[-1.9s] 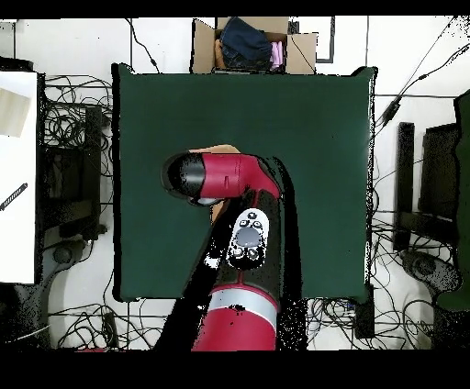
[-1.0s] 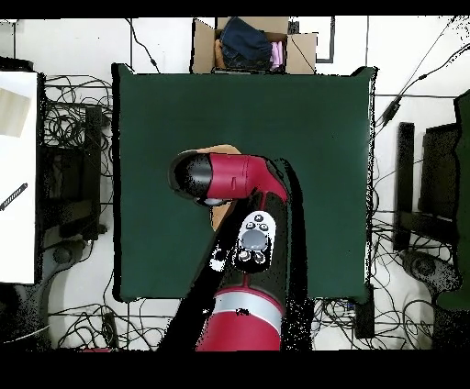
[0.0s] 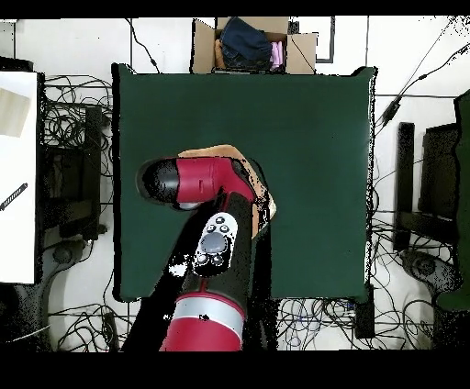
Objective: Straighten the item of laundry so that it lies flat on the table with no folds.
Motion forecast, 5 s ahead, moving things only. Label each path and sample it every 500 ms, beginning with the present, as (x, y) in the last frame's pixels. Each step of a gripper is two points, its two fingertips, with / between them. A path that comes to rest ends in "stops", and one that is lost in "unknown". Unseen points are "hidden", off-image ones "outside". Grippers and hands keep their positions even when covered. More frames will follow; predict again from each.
gripper: (204, 183)/(219, 180) (207, 183)/(221, 180) (210, 184)/(224, 182) (211, 185)/(225, 183) (211, 186)/(225, 184) (215, 190)/(229, 187) (218, 191)/(231, 189) (219, 189)/(233, 187) (226, 188)/(227, 187) stops

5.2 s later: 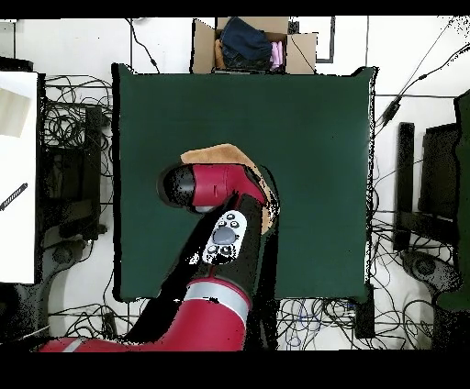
tan cloth: (232, 187) (231, 186) (231, 185) (231, 184) (231, 184) (230, 183) (228, 182) (226, 182) (223, 180) (222, 176) (220, 171)
gripper: (227, 187)/(227, 187) (232, 183)/(233, 183) (237, 178)/(237, 178) (237, 177)/(237, 177) (239, 176)/(239, 176) (239, 173)/(239, 173) (233, 173)/(233, 173) (229, 175)/(229, 175) (229, 173)/(229, 173) (227, 168)/(227, 168) (227, 163)/(227, 163)

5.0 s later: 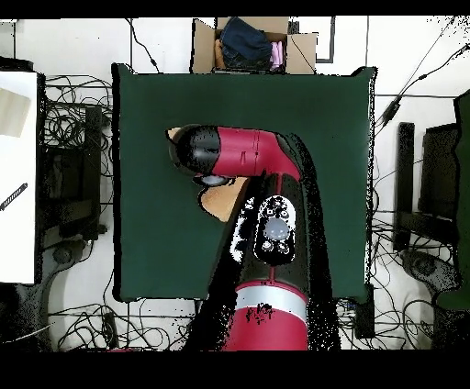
tan cloth: (220, 171) (218, 166) (217, 161) (215, 159) (214, 159) (216, 160) (219, 162) (221, 166) (221, 170) stops
gripper: (227, 163)/(227, 163) (227, 162)/(227, 162) (226, 158)/(227, 158) (224, 156)/(224, 156) (222, 155)/(222, 155) (223, 158)/(223, 158) (229, 161)/(229, 161) (228, 172)/(228, 172) (227, 179)/(227, 179) (227, 180)/(227, 180) (226, 183)/(226, 183)

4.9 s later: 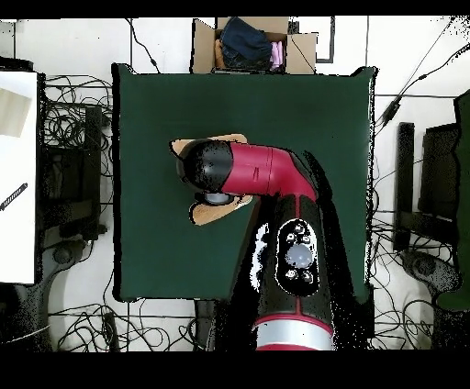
tan cloth: (221, 173) (219, 170) (219, 168) (233, 166) (245, 166) (252, 167) (256, 169) (262, 174) (264, 173) (262, 172) (260, 172)
gripper: (226, 183)/(226, 183) (226, 178)/(226, 178) (229, 175)/(229, 175) (246, 174)/(246, 174) (261, 175)/(262, 175) (267, 175)/(267, 175) (275, 180)/(275, 180) (280, 181)/(280, 181) (281, 180)/(281, 180) (279, 179)/(279, 179) (274, 180)/(274, 180)

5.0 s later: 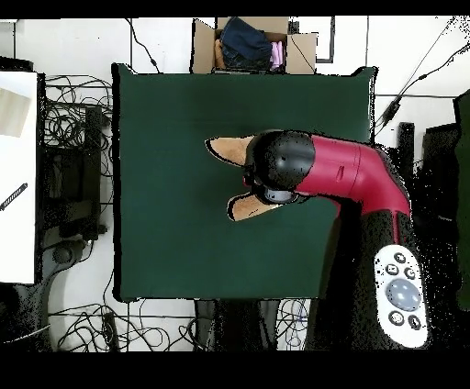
gripper: (274, 180)/(274, 180) (259, 179)/(276, 180) (248, 172)/(265, 172) (243, 167)/(260, 166) (249, 158)/(266, 158) (256, 152)/(272, 153) (261, 152)/(277, 152) (255, 150)/(271, 150) (248, 150)/(264, 149) (241, 150)/(257, 149) (241, 155)/(256, 152)

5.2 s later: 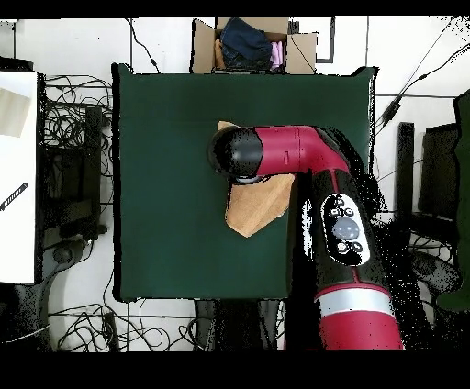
gripper: (242, 156)/(258, 153) (243, 158)/(259, 155) (235, 157)/(250, 152) (236, 158)/(251, 154) (245, 162)/(260, 159) (251, 158)/(266, 158) (245, 157)/(260, 158) (233, 156)/(248, 156) (227, 155)/(242, 156) stops

